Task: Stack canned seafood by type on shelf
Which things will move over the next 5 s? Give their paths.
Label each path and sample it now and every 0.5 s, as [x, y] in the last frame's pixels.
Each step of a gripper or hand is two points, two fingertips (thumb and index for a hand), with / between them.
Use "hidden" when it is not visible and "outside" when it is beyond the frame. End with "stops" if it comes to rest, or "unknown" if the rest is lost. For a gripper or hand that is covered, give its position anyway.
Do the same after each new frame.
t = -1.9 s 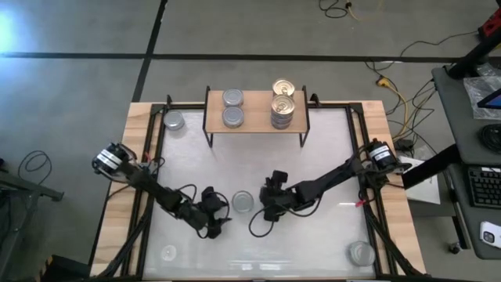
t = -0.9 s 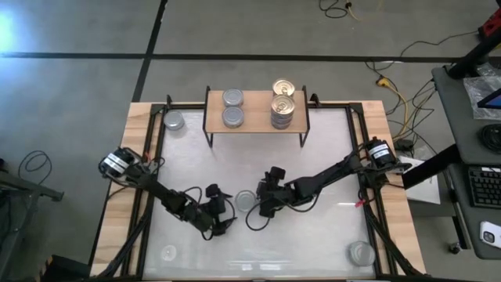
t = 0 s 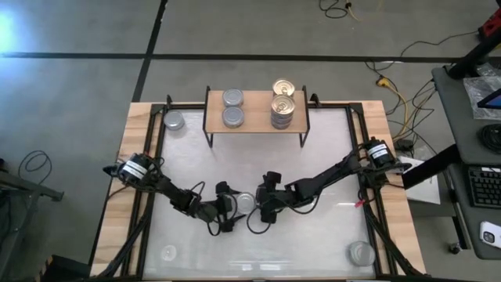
short silver can: [245, 203] [244, 202] [240, 191] [229, 146] [226, 102] [232, 90] stops
robot's left gripper: [244, 193]/[247, 214] [245, 194]/[248, 213] [243, 189]/[246, 209] [224, 134]/[234, 153] [220, 91]/[233, 105] [230, 87]/[243, 99] [225, 85]/[239, 97] [225, 89]/[239, 101] stops
robot's right gripper: [253, 200]/[257, 183] [253, 201]/[256, 184] [263, 195]/[268, 179] [257, 195]/[261, 179] [251, 181]/[255, 164] [245, 143]/[249, 124] [237, 98]/[242, 84] [233, 90]/[238, 79] [230, 89]/[234, 81] [231, 89]/[233, 83] [231, 93]/[232, 89]

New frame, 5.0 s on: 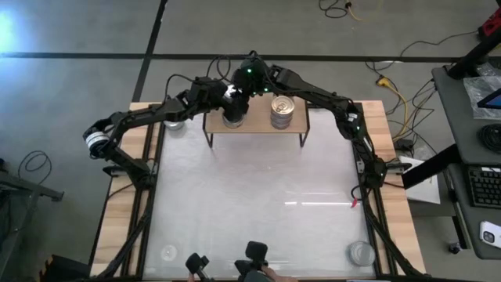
hand on the left: [197, 280]/[191, 274] [196, 280]/[189, 273] [194, 280]/[187, 271] [194, 280]/[186, 270] [193, 280]/[185, 273] stops
robot's left gripper: [228, 88]/[241, 101] [227, 90]/[240, 103] [225, 88]/[238, 100] [225, 88]/[238, 101] [224, 87]/[236, 101] [222, 89]/[235, 102] [220, 88]/[232, 102] [218, 88]/[230, 103] [219, 91]/[230, 106] stops

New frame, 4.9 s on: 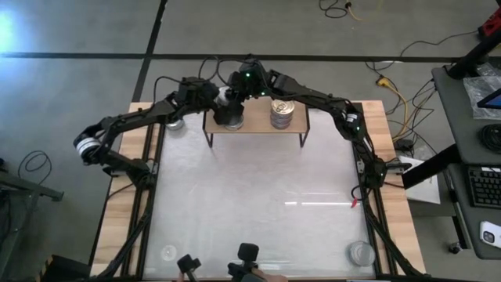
hand on the left: [189, 280]/[181, 273] [189, 280]/[182, 273] [190, 280]/[182, 273] [191, 280]/[183, 273] [190, 280]/[182, 273] [189, 280]/[181, 273] [182, 279]/[175, 270] [177, 277]/[169, 268] outside outside outside
hand on the right: [249, 279]/[254, 269] [249, 279]/[253, 270] [248, 279]/[253, 270] [248, 279]/[253, 270] [250, 278]/[254, 269] [251, 277]/[256, 268] [255, 277]/[260, 267] [257, 276]/[263, 266] [255, 276]/[260, 266] outside outside
robot's left gripper: [223, 89]/[233, 105] [217, 88]/[228, 104] [222, 93]/[233, 108] [224, 92]/[234, 107] [223, 91]/[233, 106] [224, 93]/[233, 109] [221, 92]/[229, 108] [215, 86]/[223, 103] [221, 96]/[227, 115] [228, 107]/[235, 124] [229, 113]/[233, 124]
robot's right gripper: [225, 93]/[226, 92] [224, 93]/[225, 92] [224, 96]/[224, 95] [225, 98]/[225, 97] [226, 98]/[226, 97] [227, 98]/[227, 97] [229, 99]/[229, 98] [231, 96]/[231, 95] [228, 93]/[229, 93] [229, 85]/[229, 84] [235, 108]/[235, 107]

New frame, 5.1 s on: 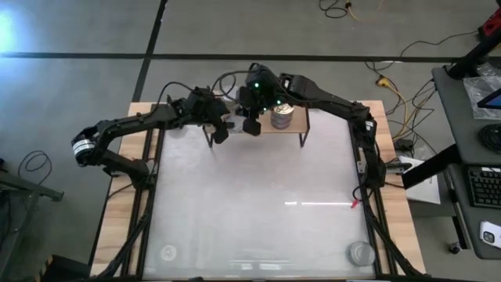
robot's left gripper: [230, 113]/[233, 123] [226, 112]/[229, 119] [226, 111]/[229, 118] [220, 106]/[223, 114] [201, 140]/[201, 149] [198, 189]/[195, 198] [182, 174]/[184, 181] [167, 146]/[171, 148] [172, 117]/[172, 117] [167, 106]/[167, 106] [175, 114]/[175, 114]
robot's right gripper: [235, 113]/[236, 112] [236, 126]/[236, 125] [238, 126]/[238, 125] [238, 126]/[238, 125] [238, 141]/[238, 139] [254, 196]/[254, 195] [267, 242]/[268, 241] [264, 256]/[264, 255] [263, 250]/[263, 249] [269, 242]/[269, 240] [272, 211]/[273, 210]

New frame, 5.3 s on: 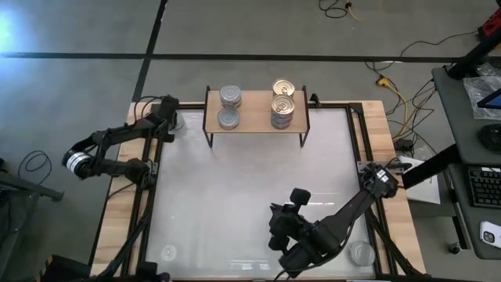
short silver can: [174, 121] [176, 122] [181, 134] [188, 147] [196, 157] [202, 163] [207, 169] [218, 177] [232, 187] [246, 196] [251, 200]
robot's left gripper: [173, 116]/[173, 116] [180, 119]/[180, 119] [181, 135]/[181, 135] [188, 148]/[188, 148] [198, 163]/[198, 163] [227, 190]/[227, 190] [221, 178]/[221, 178] [210, 170]/[210, 170] [250, 194]/[250, 194] [239, 200]/[239, 200] [239, 201]/[239, 201]
robot's right gripper: [272, 205]/[273, 204] [274, 209]/[275, 208] [279, 222]/[279, 220] [276, 250]/[276, 248] [274, 251]/[274, 250] [267, 233]/[267, 232] [268, 227]/[269, 226] [264, 209]/[265, 208] [270, 206]/[270, 205] [280, 196]/[281, 195] [268, 192]/[268, 191]

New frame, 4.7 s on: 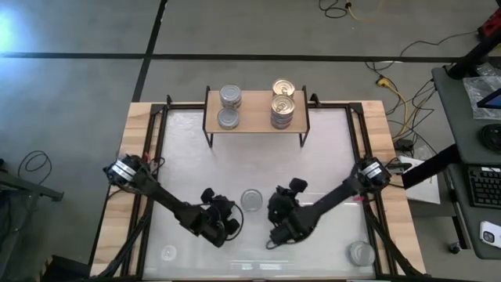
short silver can: [251, 200] [251, 200] [254, 202] [257, 203] [260, 205] [261, 205] stops
robot's left gripper: [235, 201]/[235, 201] [239, 200]/[239, 200] [249, 184]/[249, 184] [249, 201]/[249, 201] [257, 193]/[257, 193] [248, 198]/[248, 198] [251, 219]/[251, 219] [253, 206]/[253, 206] [252, 218]/[252, 218] [255, 212]/[255, 212] [250, 217]/[250, 217]
robot's right gripper: [278, 187]/[279, 187] [264, 197]/[265, 196] [265, 219]/[265, 218] [271, 192]/[271, 191] [273, 210]/[273, 209] [279, 207]/[279, 206] [275, 201]/[275, 200] [276, 210]/[276, 209] [280, 197]/[280, 196] [275, 210]/[275, 209] [287, 200]/[287, 199]

